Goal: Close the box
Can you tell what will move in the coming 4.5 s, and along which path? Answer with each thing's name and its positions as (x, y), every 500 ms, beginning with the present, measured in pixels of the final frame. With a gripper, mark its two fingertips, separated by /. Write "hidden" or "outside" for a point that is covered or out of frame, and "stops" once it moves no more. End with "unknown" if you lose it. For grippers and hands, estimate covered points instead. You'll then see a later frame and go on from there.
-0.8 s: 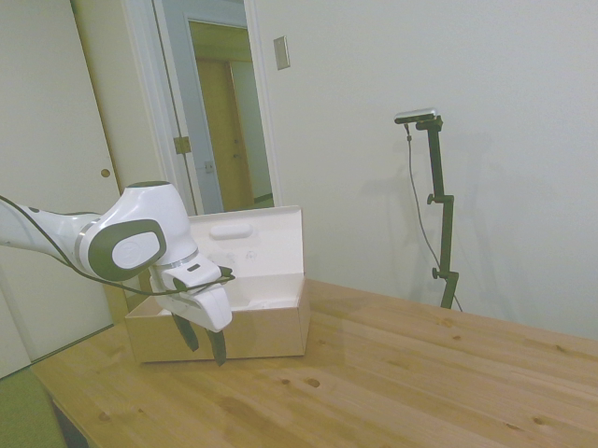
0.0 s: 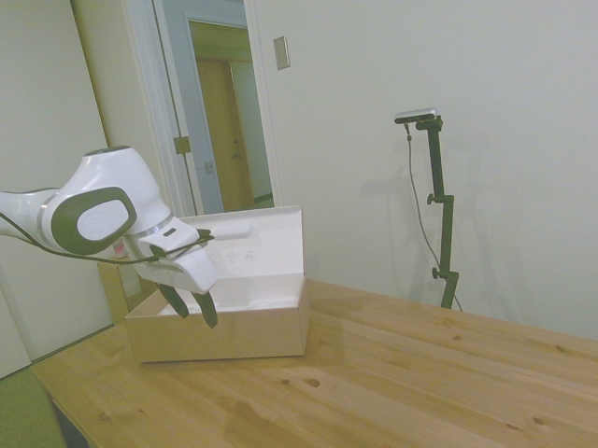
gripper: (211, 322)/(185, 313) (197, 274)/(170, 273) (199, 237)/(172, 241) (206, 215)/(180, 221) (209, 199)/(185, 206) (225, 192)/(201, 200) (232, 198)/(209, 206) (236, 201)/(215, 209) (238, 207)/(217, 215) (230, 207)/(210, 214)

